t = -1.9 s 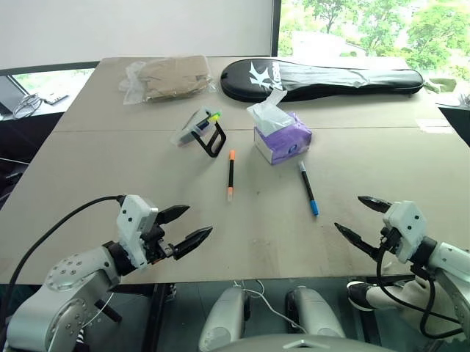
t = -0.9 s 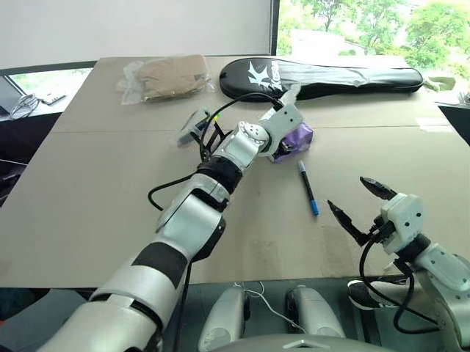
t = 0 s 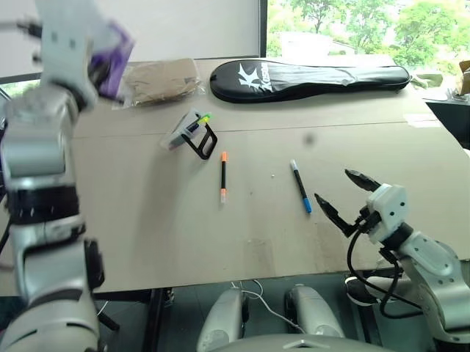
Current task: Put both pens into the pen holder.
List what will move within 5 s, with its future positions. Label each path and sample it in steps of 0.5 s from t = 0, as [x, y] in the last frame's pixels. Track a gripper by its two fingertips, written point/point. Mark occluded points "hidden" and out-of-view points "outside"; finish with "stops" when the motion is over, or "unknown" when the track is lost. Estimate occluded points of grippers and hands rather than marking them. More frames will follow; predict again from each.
purple tissue pack: [99, 56] [112, 165] [157, 180] [188, 186] [197, 187] [142, 174] [121, 180] [118, 183] stops
black pen with orange cap: [223, 177] [233, 175] stops
left gripper: [99, 59]/[109, 60] [114, 162]/[129, 168] [144, 167]/[174, 176] [159, 187]/[186, 194] [183, 190]/[194, 193] [125, 178]/[131, 180] [112, 184]/[118, 186] [75, 187]/[80, 188] [158, 205]/[176, 217] [204, 186]/[223, 214] [219, 179]/[238, 208]
right gripper: [344, 169]/[314, 194] [335, 173]/[311, 201] [333, 164]/[307, 187] [327, 169]/[303, 192] [327, 174]/[303, 197] [326, 173]/[302, 196] [325, 172]/[301, 194] [322, 172]/[298, 194] [323, 172]/[300, 193] [307, 171]/[296, 193] [303, 179]/[304, 193]

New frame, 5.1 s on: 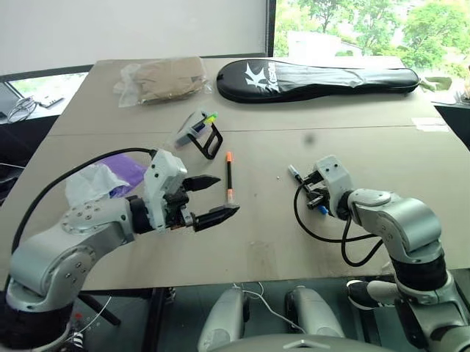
black pen with blue cap: [308, 190] [277, 164] [267, 163] [233, 92] hidden hidden hidden hidden [194, 127] stops
black pen with orange cap: [230, 176] [228, 177] [228, 177] [228, 177] [228, 177] [228, 177] [228, 177] [229, 176] [231, 175] [244, 174] [265, 173]
left gripper: [221, 179]/[240, 207] [263, 150]/[269, 152] [266, 146]/[270, 148] [235, 82]/[242, 87] [228, 89]/[235, 93] [208, 102]/[220, 112] [228, 115]/[255, 128] [226, 140]/[252, 149] [224, 166]/[249, 170] [239, 170]/[257, 174] [264, 170]/[270, 173]
right gripper: [303, 181]/[306, 193] [281, 169]/[276, 173] [272, 169]/[267, 173] [303, 154]/[279, 182] [303, 151]/[277, 177] [306, 151]/[279, 178] [305, 153]/[278, 180] [308, 161]/[283, 190] [312, 169]/[288, 200] [308, 172]/[284, 196] [298, 172]/[274, 185]

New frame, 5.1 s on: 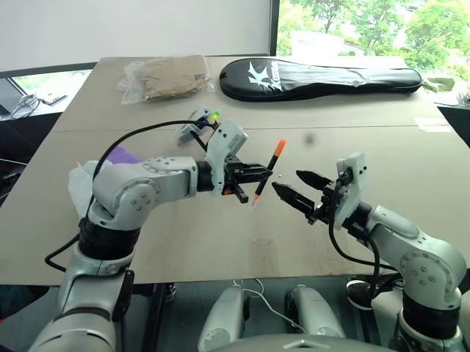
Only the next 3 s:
black pen with orange cap: [269, 172] [278, 170] [245, 77] [220, 87] [208, 100] [199, 114] [191, 129]
left gripper: [269, 169]/[272, 173] [278, 166]/[278, 172] [240, 79]/[245, 84] [217, 85]/[222, 89] [206, 96]/[211, 101] [212, 123]/[228, 136] [220, 150]/[245, 171]
right gripper: [296, 172]/[272, 183] [292, 157]/[271, 164] [307, 141]/[281, 166] [306, 149]/[281, 180] [305, 153]/[281, 188] [317, 156]/[292, 187] [329, 162]/[303, 190]

